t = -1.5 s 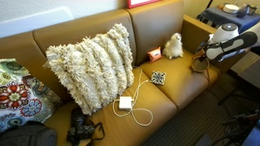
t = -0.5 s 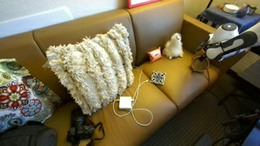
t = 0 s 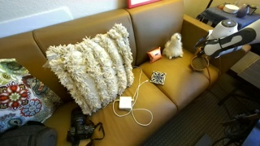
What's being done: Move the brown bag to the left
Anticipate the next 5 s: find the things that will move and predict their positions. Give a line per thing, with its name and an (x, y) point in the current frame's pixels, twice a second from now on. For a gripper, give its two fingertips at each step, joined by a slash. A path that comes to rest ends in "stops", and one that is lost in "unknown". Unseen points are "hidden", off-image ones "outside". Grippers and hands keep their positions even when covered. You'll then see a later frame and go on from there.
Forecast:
gripper: (205, 52)/(199, 56) (200, 53)/(198, 54) (201, 52)/(197, 55) (204, 49)/(196, 55) (221, 48)/(211, 53) (221, 49)/(211, 54) (212, 49)/(203, 54) (213, 51)/(204, 56) (213, 54)/(204, 59) (211, 50)/(202, 56) (208, 47)/(200, 53)

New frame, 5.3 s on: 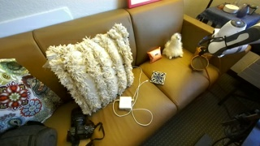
brown woven bag: (203, 59) (203, 59) (203, 59) (202, 59) (200, 56) (197, 50) (186, 50) (173, 54) (168, 66) (167, 68) (166, 70)
gripper: (209, 50)/(200, 55) (209, 52)/(201, 58) (210, 53)/(202, 58) (208, 54)/(205, 56) (205, 55)/(203, 56) (202, 50)/(200, 51) (191, 37)/(190, 38) (174, 51)/(173, 53) (171, 64)/(171, 66) (173, 68)/(173, 71) (175, 64)/(175, 69)

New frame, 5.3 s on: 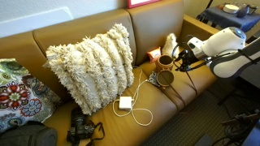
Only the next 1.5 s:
gripper: (175, 61)/(176, 70) (176, 44)/(175, 56) (177, 27)/(173, 38) (177, 24)/(172, 35)

